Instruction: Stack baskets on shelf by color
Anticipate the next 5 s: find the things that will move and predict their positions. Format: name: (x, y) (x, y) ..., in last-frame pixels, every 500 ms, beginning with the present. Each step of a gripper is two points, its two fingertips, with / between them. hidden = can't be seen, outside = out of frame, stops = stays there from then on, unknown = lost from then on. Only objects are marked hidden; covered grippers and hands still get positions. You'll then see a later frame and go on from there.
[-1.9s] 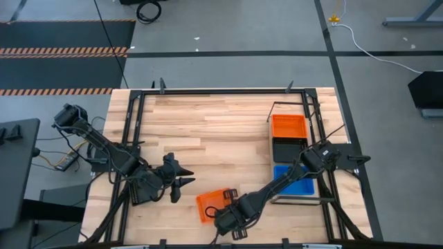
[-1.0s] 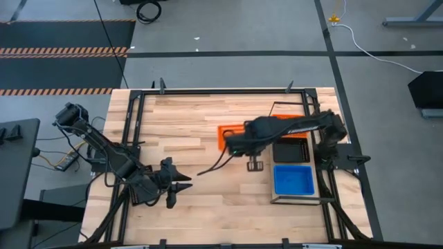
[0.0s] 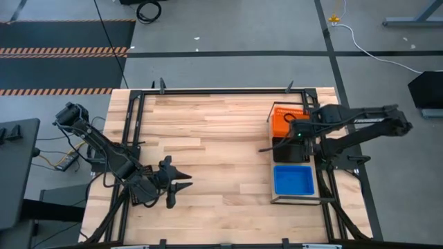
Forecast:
black plastic basket: (143, 189) (143, 189) (143, 189) (143, 189) (143, 189) (143, 189) (151, 185) (158, 181) (165, 177) (171, 173) (181, 167)
robot's left gripper: (192, 178)/(193, 184) (192, 177)/(193, 183) (192, 179)/(193, 185) (169, 184)/(171, 186) (149, 179)/(151, 180) (141, 185)/(143, 185) (153, 175)/(155, 176) (181, 167)/(182, 169) (175, 179)/(177, 183) (170, 182)/(175, 191) (178, 182)/(179, 184)
robot's right gripper: (301, 134)/(301, 134) (299, 135)/(299, 134) (293, 135)/(295, 128) (260, 143)/(261, 136) (244, 149)/(245, 142) (241, 148)/(242, 141) (242, 151)/(242, 144) (241, 155)/(241, 147) stops

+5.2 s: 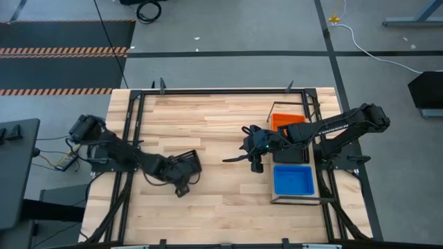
black plastic basket: (185, 165) (194, 159) (203, 153) (213, 149) (214, 148) (213, 147) (214, 147) (216, 146) (223, 142) (239, 136) (264, 135)
robot's left gripper: (184, 179)/(184, 179) (198, 170)/(198, 170) (206, 163)/(206, 164) (218, 159)/(219, 161) (203, 146)/(205, 154) (204, 144)/(205, 152) (202, 147)/(203, 154) stops
robot's right gripper: (240, 157)/(240, 149) (244, 157)/(243, 150) (238, 152)/(237, 144) (235, 153)/(235, 146) (236, 156)/(235, 149) (221, 164)/(221, 154) (221, 165)/(221, 155) (220, 161)/(220, 155) (228, 155)/(228, 155) (240, 149)/(240, 149) (277, 144)/(277, 144)

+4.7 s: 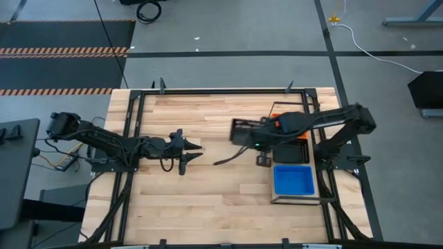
black plastic basket: (248, 133) (276, 137) (280, 141) (285, 145) (289, 149) stops
robot's left gripper: (202, 148)/(203, 153) (202, 148)/(203, 154) (201, 149)/(202, 154) (201, 149)/(202, 154) (201, 149)/(202, 154) (201, 149)/(202, 154) (202, 145)/(203, 149) (195, 148)/(195, 148) (180, 138)/(180, 139) stops
robot's right gripper: (255, 147)/(255, 146) (284, 148)/(285, 148) (301, 155)/(301, 154) (301, 160)/(301, 159) (297, 161)/(297, 158) (293, 160)/(293, 157) (277, 151)/(278, 148) (286, 146)/(286, 146) (285, 139)/(285, 139) (279, 142)/(279, 142) (279, 142)/(279, 142)

